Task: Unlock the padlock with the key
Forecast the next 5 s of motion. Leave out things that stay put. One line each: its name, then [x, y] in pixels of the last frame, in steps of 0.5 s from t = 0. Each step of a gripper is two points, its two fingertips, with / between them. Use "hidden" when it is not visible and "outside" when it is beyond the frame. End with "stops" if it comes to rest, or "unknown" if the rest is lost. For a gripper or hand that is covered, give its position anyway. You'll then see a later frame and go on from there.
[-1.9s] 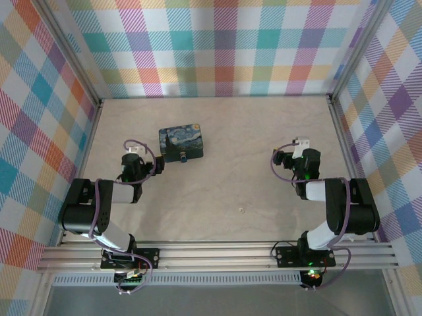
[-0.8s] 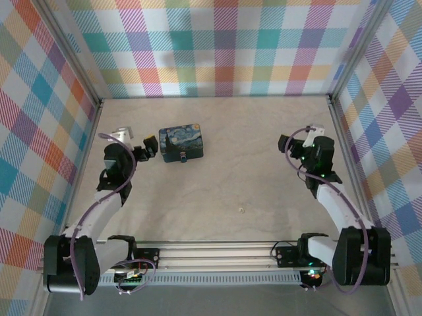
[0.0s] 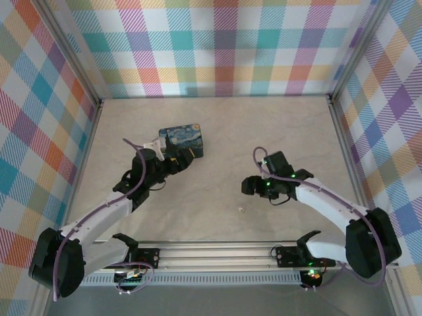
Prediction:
small silver key: [242, 211] [242, 211] hidden hidden hidden hidden hidden hidden [224, 155] hidden hidden
robot's left gripper: [176, 160]/[191, 153] [181, 162]/[197, 155] [180, 162]/[196, 155] [180, 162]/[196, 155] [179, 163]/[195, 156] [179, 163]/[195, 156] [184, 160]/[199, 154] [198, 148]/[208, 147] [212, 142]/[220, 144] [219, 145]/[226, 147] [221, 145]/[226, 147]
robot's right gripper: [244, 189]/[257, 192] [239, 212]/[250, 212] [237, 209]/[245, 209] [237, 210]/[243, 209] [238, 210]/[240, 209] [239, 208]/[240, 208] [238, 201]/[238, 201] [233, 175]/[234, 175] [224, 156]/[224, 156] [222, 153]/[222, 152] [221, 154]/[221, 154]

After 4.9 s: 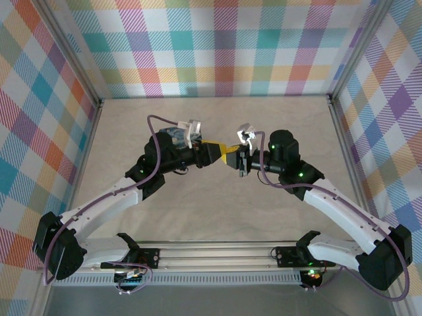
small silver key: hidden hidden [222, 153] [222, 153] [221, 152] [220, 152] [220, 151] [220, 151] [224, 155] [231, 161] [245, 174]
robot's left gripper: [221, 145]/[226, 147] [222, 145]/[225, 147] [224, 146]/[224, 146] [223, 144]/[223, 145] [223, 144]/[223, 144] [222, 143]/[222, 143] [222, 142]/[222, 142] [222, 142]/[222, 142] [216, 142]/[222, 144] [192, 136]/[211, 137] [181, 138]/[203, 139]
robot's right gripper: [221, 154]/[221, 154] [222, 155]/[222, 155] [222, 156]/[223, 156] [229, 151]/[232, 146] [223, 154]/[226, 149] [220, 155]/[222, 152] [219, 157]/[221, 154] [221, 155]/[221, 154] [223, 156]/[223, 155] [235, 168]/[235, 168] [248, 179]/[248, 179]

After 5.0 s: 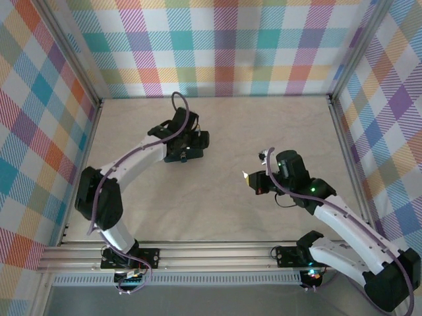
blue Starry Night tin box: [181, 143] [181, 143] [182, 143] [187, 146] [198, 154] [200, 156] [201, 157] [201, 157] [206, 158] [211, 160] [213, 161]
small silver key: [245, 174] [250, 178] [256, 180] [263, 177] [269, 174] [271, 172] [272, 171] [272, 171] [272, 171] [265, 172] [257, 173]
robot's left gripper: [181, 138]/[202, 139] [190, 134]/[210, 136] [193, 136]/[212, 138] [200, 143]/[218, 147] [209, 159]/[228, 165] [220, 167]/[239, 174] [215, 160]/[235, 166] [205, 166]/[224, 173] [215, 169]/[233, 176] [227, 170]/[245, 177] [223, 166]/[242, 172]
robot's right gripper: [247, 179]/[248, 179] [253, 182]/[253, 182] [258, 184]/[258, 184] [267, 181]/[267, 181] [271, 180]/[271, 180] [273, 175]/[274, 175] [274, 176]/[274, 176] [274, 176]/[274, 176] [273, 176]/[273, 176] [272, 178]/[272, 178] [265, 178]/[265, 179]

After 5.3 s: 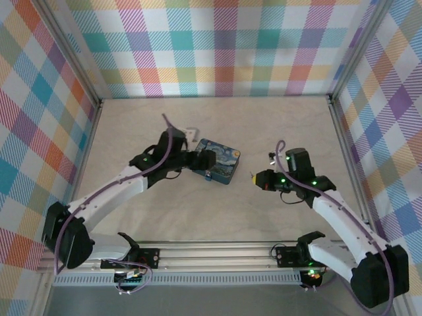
small silver key: [252, 174] [229, 183] [225, 167] [223, 160] [222, 157] [222, 157] [222, 157] [222, 157] [223, 157] [228, 162] [231, 180]
robot's left gripper: [195, 155]/[214, 157] [178, 169]/[193, 167] [191, 175]/[203, 174] [201, 175]/[213, 176] [203, 175]/[214, 177] [206, 176]/[215, 178] [209, 177]/[217, 179] [210, 177]/[216, 178] [210, 176]/[215, 176] [213, 173]/[218, 172] [214, 175]/[218, 173]
robot's right gripper: [254, 180]/[254, 180] [233, 187]/[233, 187] [227, 171]/[227, 171] [224, 161]/[224, 161] [223, 160]/[224, 160] [223, 160]/[223, 160] [223, 160]/[223, 160] [223, 160]/[223, 160] [223, 159]/[223, 159] [231, 160]/[231, 160] [235, 185]/[235, 185]

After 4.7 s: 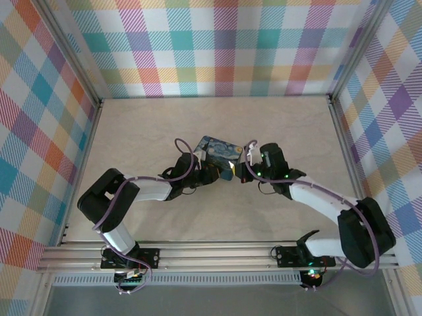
small silver key: [231, 165] [231, 185] [228, 186] [224, 183] [223, 182] [222, 180] [222, 179] stops
robot's right gripper: [233, 169]/[234, 169] [234, 188]/[234, 188] [229, 190]/[229, 190] [225, 184]/[225, 184] [224, 184]/[224, 183] [224, 183]/[224, 183] [224, 182]/[224, 182] [223, 181]/[223, 181] stops

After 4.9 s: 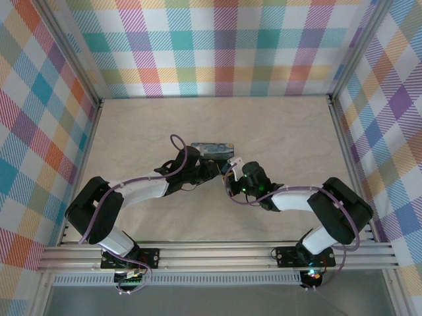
small silver key: [223, 176] [222, 176] [221, 176] [221, 176] [221, 176] [220, 176] [219, 176] [220, 179] [222, 185] stops
robot's left gripper: [214, 173]/[218, 171] [214, 173]/[218, 171] [214, 173]/[218, 171] [214, 173]/[218, 171] [214, 173]/[218, 171] [214, 174]/[218, 172] [215, 174]/[219, 172] [214, 177]/[222, 173] [207, 176]/[219, 169] [200, 185]/[207, 177] [205, 183]/[210, 176]
robot's right gripper: [224, 177]/[224, 177] [223, 179]/[223, 178] [223, 177]/[223, 177] [222, 178]/[222, 178] [222, 178]/[222, 178] [220, 177]/[221, 177] [220, 178]/[220, 178] [220, 179]/[220, 179] [224, 185]/[224, 185] [225, 189]/[225, 189] [223, 191]/[223, 191]

